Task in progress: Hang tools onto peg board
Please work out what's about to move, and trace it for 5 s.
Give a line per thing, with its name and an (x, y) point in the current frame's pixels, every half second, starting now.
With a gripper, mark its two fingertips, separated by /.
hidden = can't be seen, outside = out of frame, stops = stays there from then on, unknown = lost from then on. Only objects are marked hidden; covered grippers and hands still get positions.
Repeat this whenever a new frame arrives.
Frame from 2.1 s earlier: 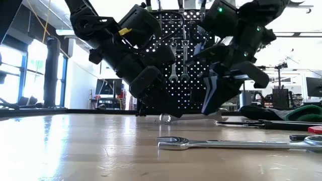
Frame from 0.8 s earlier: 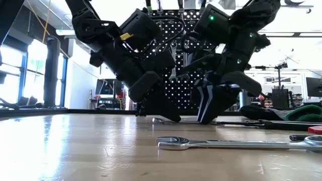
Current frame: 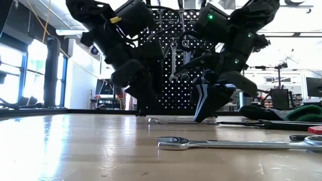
silver combination wrench: (183, 121) (183, 121) (186, 117) (187, 118) (187, 118) (188, 112) (187, 103) (187, 93) (183, 80) (182, 74) (186, 74)
robot's left gripper: (161, 99)/(161, 101) (157, 113)/(157, 114) (154, 121)/(154, 124) (156, 121)/(156, 123) (157, 121)/(156, 123) (158, 119)/(158, 122) (161, 110)/(161, 112) (175, 88)/(176, 85) (185, 73)/(186, 67) (180, 77)/(180, 77) (180, 76)/(180, 76)
robot's right gripper: (202, 125)/(202, 125) (202, 125)/(202, 125) (203, 113)/(200, 112) (207, 115)/(204, 113) (202, 114)/(199, 112) (204, 124)/(203, 123) (207, 117)/(207, 117) (205, 100)/(205, 100) (193, 77)/(193, 77) (198, 75)/(198, 75) (203, 73)/(200, 73)

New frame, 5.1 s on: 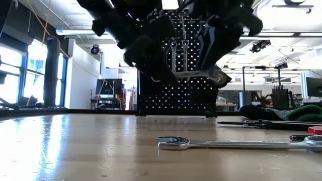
silver combination wrench: (187, 74) (187, 70) (190, 44) (191, 23) (200, 4) (201, 2) hidden hidden (212, 2) (225, 3) (243, 4)
robot's left gripper: (180, 76)/(180, 76) (176, 68)/(176, 69) (177, 38)/(177, 38) (178, 13)/(178, 14) outside outside outside/(187, 1) outside/(176, 6) outside/(162, 2) (154, 18)/(155, 22) (153, 44)/(154, 47)
robot's right gripper: (204, 69)/(200, 69) (208, 43)/(204, 50) (201, 34)/(198, 44) (196, 5)/(192, 22) outside/(189, 16) (199, 5)/(197, 9) (199, 17)/(198, 17) (209, 6)/(209, 6) (223, 23)/(223, 23) (238, 16)/(238, 16) (244, 16)/(244, 16)

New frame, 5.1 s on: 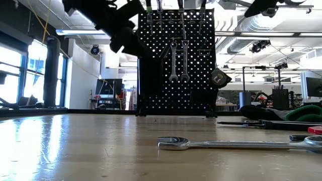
silver combination wrench: (247, 5) (250, 7) (237, 10) (224, 14) (210, 17) (228, 13) (246, 9) (233, 18) (212, 31) (192, 44) (184, 51)
robot's left gripper: (152, 48)/(153, 50) (154, 54)/(154, 54) (153, 52)/(154, 50) (154, 47)/(155, 46) (154, 48)/(155, 46) (153, 50)/(154, 48) (153, 50)/(154, 49) (152, 53)/(153, 51) stops
robot's right gripper: (245, 16)/(245, 16) (246, 18)/(246, 18) (229, 15)/(229, 15) (214, 24)/(214, 24) (207, 26)/(207, 26) (217, 12)/(217, 12) (238, 5)/(238, 5) (229, 40)/(229, 40) (205, 48)/(205, 48) (185, 53)/(185, 53) (174, 62)/(174, 62)

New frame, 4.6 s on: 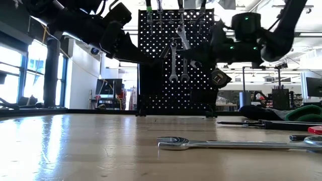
silver combination wrench: (188, 47) (183, 52) (181, 56) (180, 60) (172, 62) (171, 62) (171, 62) (172, 62) stops
silver combination wrench: (243, 144) (243, 144) (243, 144) (243, 144) (243, 144) (243, 144) (243, 144) (243, 144) (243, 144) (225, 143) (199, 139)
robot's left gripper: (151, 55)/(152, 53) (151, 56)/(152, 54) (151, 56)/(152, 55) (151, 55)/(152, 54) (151, 56)/(152, 54) (150, 58)/(151, 57) (150, 58)/(150, 56) (144, 54)/(138, 47) (169, 82)/(160, 74) (186, 115)/(180, 117) (183, 121)/(180, 124)
robot's right gripper: (181, 53)/(181, 53) (174, 60)/(174, 60) (175, 61)/(175, 61) (176, 66)/(177, 66) (175, 62)/(176, 65) (173, 49)/(174, 53) (179, 27)/(179, 33) (211, 6)/(203, 18) (309, 39)/(280, 57) (312, 140)/(285, 135) (234, 134)/(230, 132)

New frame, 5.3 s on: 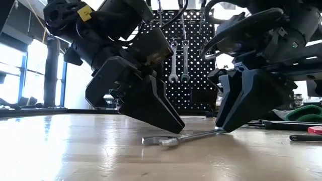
silver combination wrench: (188, 137) (181, 136) (173, 134) (166, 126) (164, 121) (163, 120) (164, 120) (166, 119) (172, 118) stops
robot's left gripper: (181, 123)/(178, 126) (174, 114)/(172, 117) (172, 113)/(169, 116) (167, 114)/(165, 118) (165, 81)/(164, 82) (158, 108)/(156, 109) (152, 111)/(151, 112) (151, 112)/(151, 112) (155, 110)/(155, 110) stops
robot's right gripper: (230, 133)/(224, 131) (225, 125)/(209, 119) (218, 130)/(205, 127) (200, 137)/(199, 137) (193, 135)/(193, 134) (194, 135)/(193, 135) (193, 134)/(192, 134) (193, 125)/(192, 125) (198, 120)/(198, 120) (199, 120)/(199, 120) (201, 125)/(201, 125)

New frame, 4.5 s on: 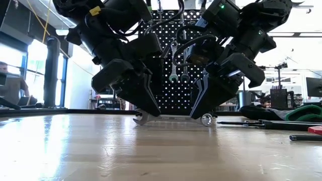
silver combination wrench: (173, 118) (172, 119) (173, 120) (177, 124) (177, 124) (177, 124) (177, 124) (176, 124) (175, 123) (173, 121) (170, 120)
robot's left gripper: (156, 110)/(156, 110) (156, 109)/(156, 109) (154, 112)/(154, 112) (158, 109)/(158, 109) (165, 96)/(163, 97) (169, 107)/(166, 110) (167, 110)/(164, 114) stops
robot's right gripper: (199, 120)/(199, 120) (201, 125)/(201, 125) (204, 127)/(201, 127) (201, 126)/(200, 126) (201, 112)/(198, 111) (219, 126)/(210, 124) (220, 113)/(212, 113) (218, 121)/(218, 121) (216, 119)/(216, 119) (212, 119)/(212, 119) (210, 130)/(210, 130)

